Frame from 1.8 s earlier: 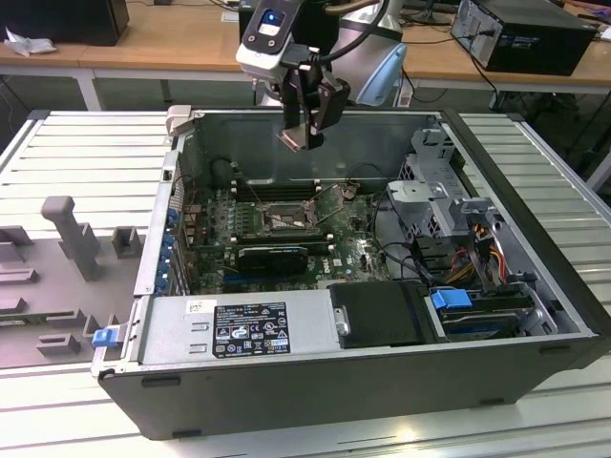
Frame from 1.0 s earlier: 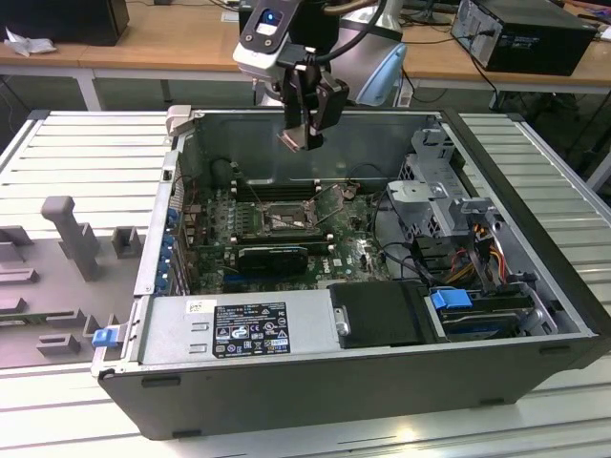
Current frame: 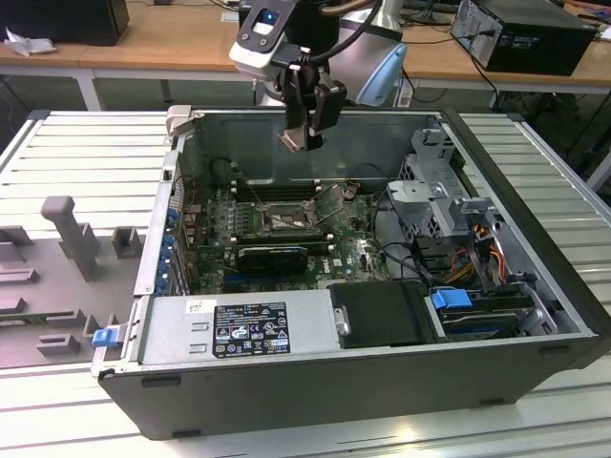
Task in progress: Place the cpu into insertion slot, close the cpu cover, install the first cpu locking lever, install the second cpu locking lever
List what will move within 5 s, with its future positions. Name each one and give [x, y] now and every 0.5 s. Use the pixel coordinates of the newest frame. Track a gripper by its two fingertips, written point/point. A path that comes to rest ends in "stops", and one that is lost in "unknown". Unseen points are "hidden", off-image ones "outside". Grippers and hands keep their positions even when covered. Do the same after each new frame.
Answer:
silver cpu chip: [301, 137] [301, 138] [303, 140] [304, 142] [304, 143] [305, 145] stops
gripper: [312, 150]/[296, 132] [312, 150]/[296, 132] [310, 153]/[299, 134] [310, 155]/[300, 135] [309, 156]/[301, 136] [308, 157]/[302, 137] [308, 158]/[303, 138] [307, 159]/[304, 139] stops

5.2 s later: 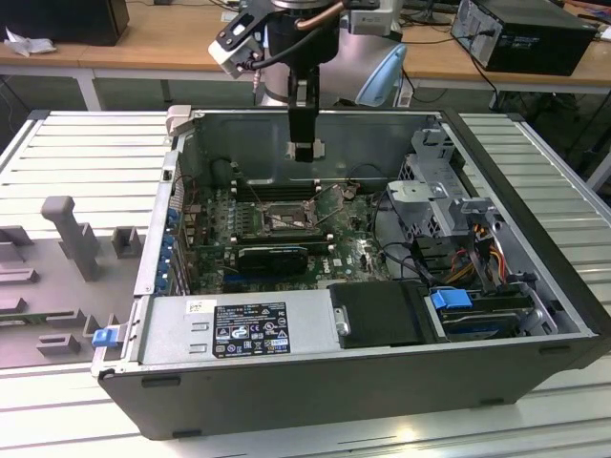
silver cpu chip: [305, 150] [305, 150] [305, 151] [305, 153] [305, 154] [304, 159] [303, 163] [303, 166] [302, 168] stops
gripper: [305, 163]/[307, 143] [304, 163]/[307, 144] [304, 165]/[308, 145] [303, 166]/[308, 146] [302, 167]/[309, 147] [301, 172]/[308, 153] [301, 176]/[306, 156] [301, 178]/[305, 158] [300, 182]/[305, 162] stops

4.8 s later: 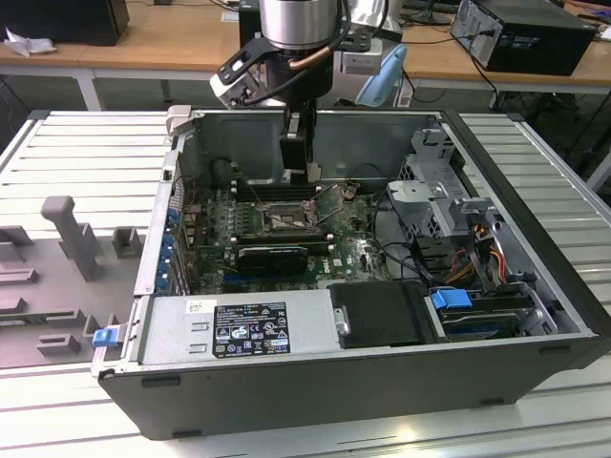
silver cpu chip: [302, 172] [302, 174] [302, 175] [301, 177] [301, 179] [300, 183] [300, 186] [300, 188] [299, 192] [299, 198] [298, 202]
gripper: [300, 185]/[305, 166] [300, 188]/[305, 168] [300, 189]/[304, 169] [300, 191]/[304, 171] [300, 193]/[304, 173] [299, 196]/[304, 176] [299, 199]/[303, 179] [298, 201]/[303, 181] [298, 204]/[302, 184] [297, 210]/[301, 190] [296, 214]/[300, 194]

